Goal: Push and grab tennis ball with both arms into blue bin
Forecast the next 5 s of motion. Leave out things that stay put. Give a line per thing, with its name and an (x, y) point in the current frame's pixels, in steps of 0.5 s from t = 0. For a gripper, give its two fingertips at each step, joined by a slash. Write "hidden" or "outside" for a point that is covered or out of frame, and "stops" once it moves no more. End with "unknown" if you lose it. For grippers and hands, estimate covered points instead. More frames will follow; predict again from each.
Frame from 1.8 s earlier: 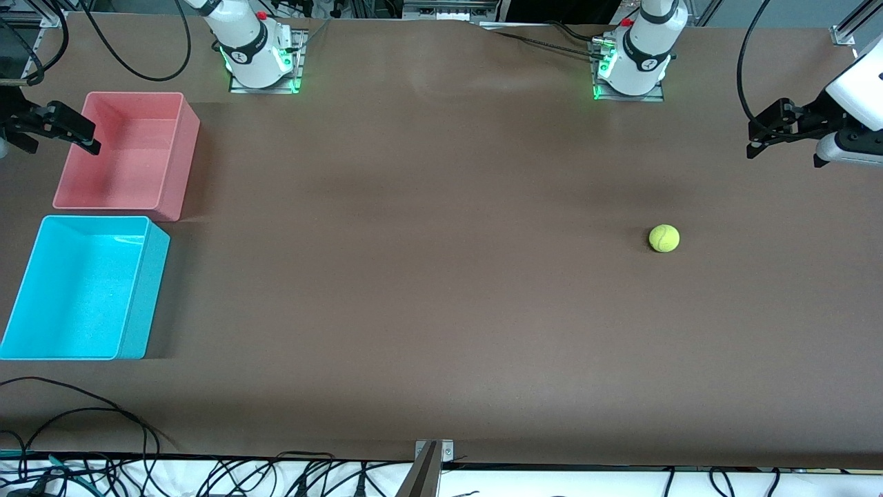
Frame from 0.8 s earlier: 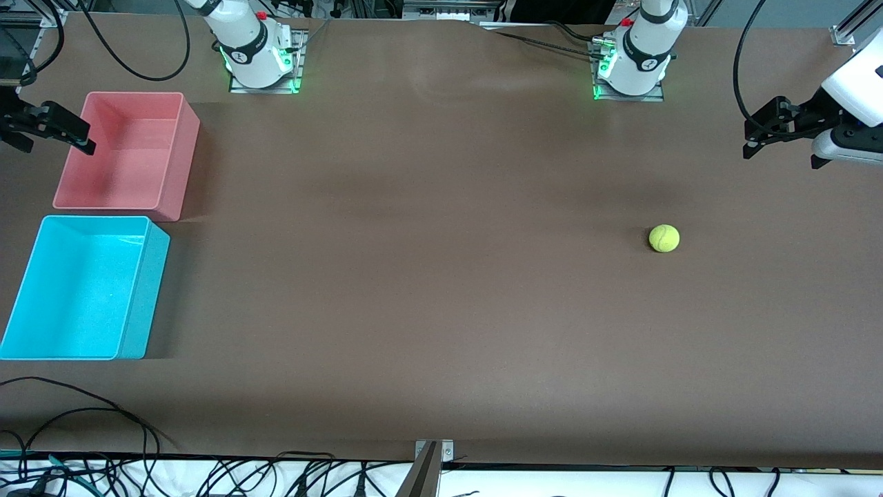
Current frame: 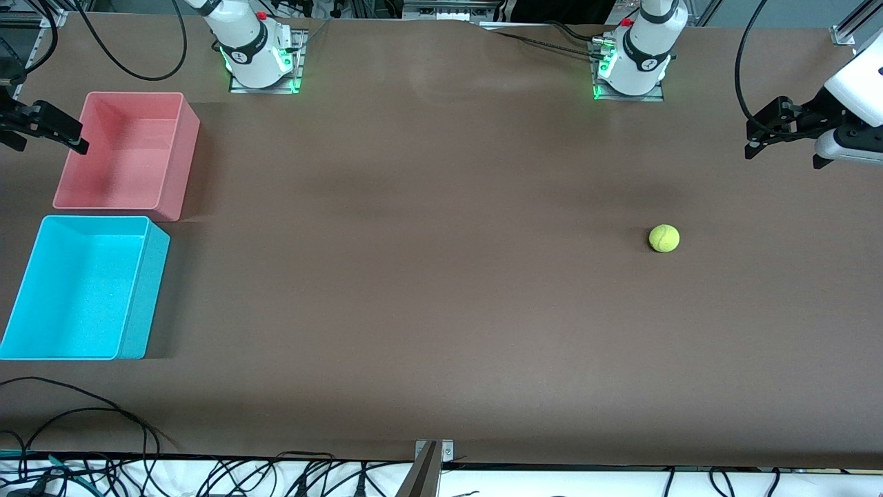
robot's left gripper: (749, 153)/(812, 162) (750, 153)/(812, 162) (751, 153)/(813, 162) (751, 153)/(813, 162) (751, 153)/(813, 162) (751, 153)/(813, 162) (750, 153)/(812, 162) (750, 153)/(812, 162) (751, 155)/(813, 164) (750, 167)/(811, 175) (755, 182)/(814, 188)

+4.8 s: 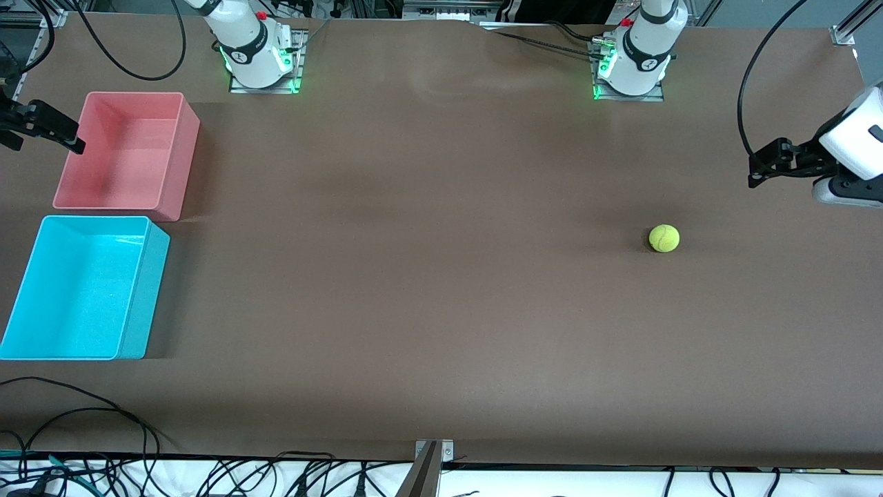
robot's left gripper: (752, 181)/(812, 187) (742, 189)/(798, 194) (729, 207)/(779, 212) (714, 220)/(761, 224) (703, 230)/(747, 233) (689, 237)/(731, 240) (678, 233)/(716, 235) (674, 217)/(712, 219) (667, 213)/(700, 214) (677, 212)/(683, 214) (689, 214)/(689, 214)

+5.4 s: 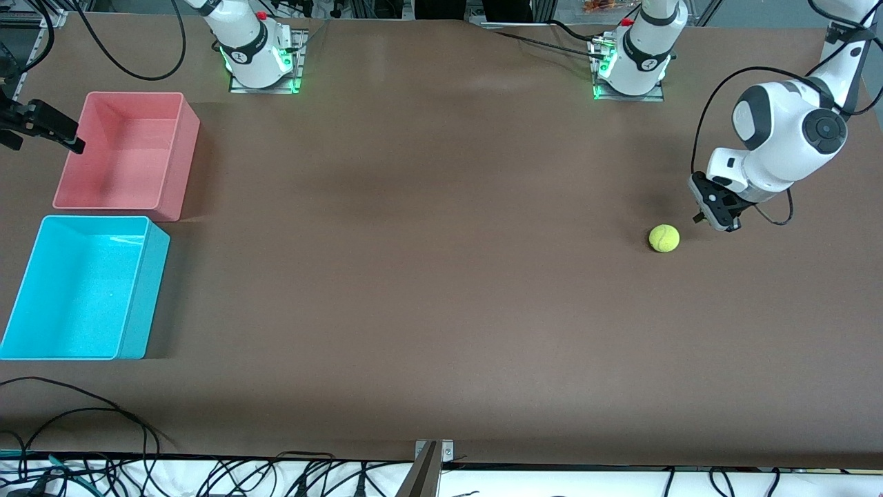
yellow tennis ball: (664, 239) (664, 239) (664, 239) (664, 239) (650, 235) (627, 229) (603, 222) (554, 208) (486, 189) (432, 176) (389, 171)
robot's left gripper: (697, 220)/(698, 220) (690, 228)/(690, 229) (693, 241)/(693, 242) (687, 248)/(687, 248) (682, 248)/(682, 248) (688, 247)/(688, 247) (638, 246)/(638, 247) (611, 248)/(611, 248) stops
robot's right gripper: (21, 145)/(80, 148) (21, 145)/(80, 148) (21, 145)/(80, 148) (21, 145)/(79, 148) (21, 145)/(79, 148) (21, 145)/(79, 148) (21, 145)/(79, 148) (21, 145)/(79, 148) (33, 150)/(90, 154) (96, 164)/(149, 162) (193, 174)/(238, 168)

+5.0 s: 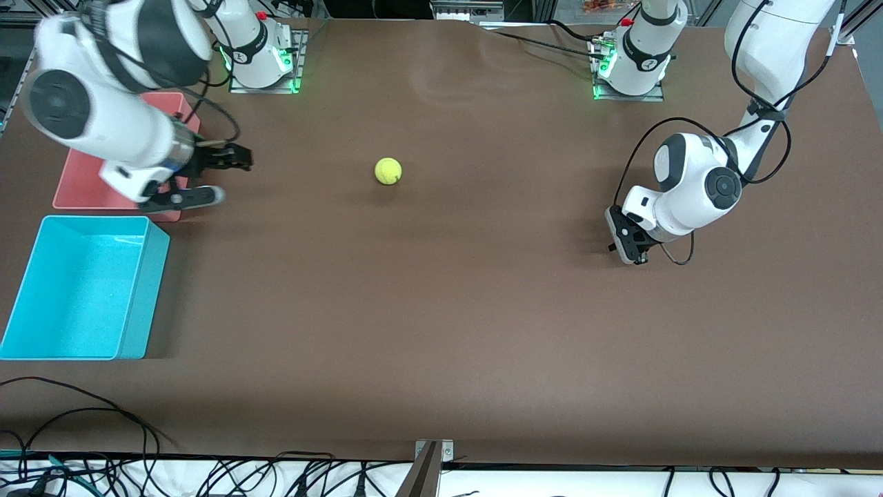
yellow tennis ball: (388, 171) (359, 168) (345, 171) (337, 172) (337, 173) hidden hidden hidden (206, 203) (121, 205) (108, 212)
robot's left gripper: (612, 248)/(613, 248) (612, 248)/(612, 248) (613, 245)/(614, 246) (619, 235)/(627, 257) (627, 230)/(641, 264) (641, 232)/(658, 266) (674, 232)/(693, 270) (710, 227)/(732, 269) (735, 189)/(772, 228) (748, 140)/(803, 164) (750, 142)/(809, 152)
robot's right gripper: (196, 173)/(241, 167) (253, 172)/(294, 167) (281, 168)/(319, 168) (313, 172)/(348, 173) (316, 174)/(351, 175) (323, 171)/(352, 172) (318, 177)/(343, 178) (281, 192)/(309, 193) (190, 201)/(222, 202) (103, 204)/(134, 202) (75, 222)/(104, 218)

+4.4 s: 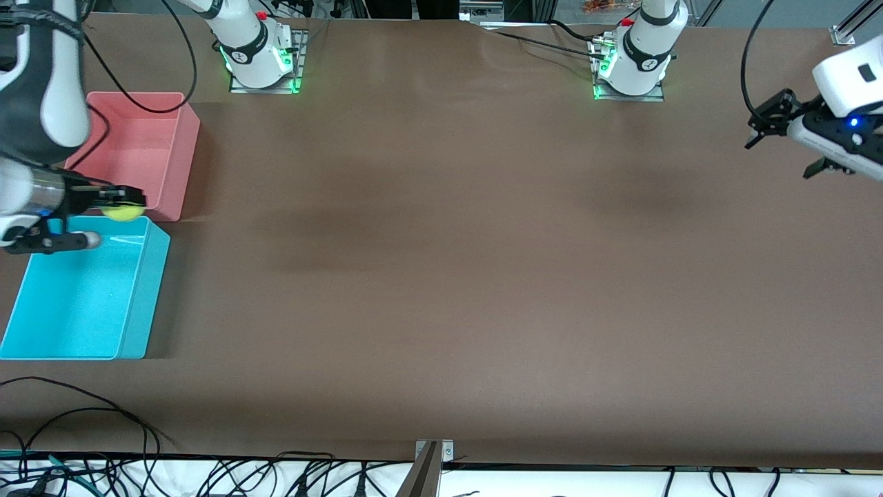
yellow tennis ball: (123, 204) (110, 211) (98, 218) (105, 226) (116, 234) (128, 243) stops
robot's left gripper: (750, 146)/(803, 173) (750, 140)/(810, 152) (745, 153)/(803, 158) (746, 153)/(804, 158) (746, 153)/(804, 158) (745, 153)/(803, 158) (745, 154)/(803, 159) (752, 151)/(807, 155) (746, 149)/(800, 154) (736, 165)/(786, 172) (727, 164)/(777, 172)
robot's right gripper: (115, 203)/(146, 201) (74, 219)/(104, 215) (84, 222)/(110, 216) (104, 238)/(127, 231) (104, 244)/(134, 234) (90, 250)/(124, 237) (54, 245)/(90, 235) (42, 223)/(84, 223) (49, 185)/(96, 190) (47, 162)/(101, 165) (44, 171)/(100, 173)

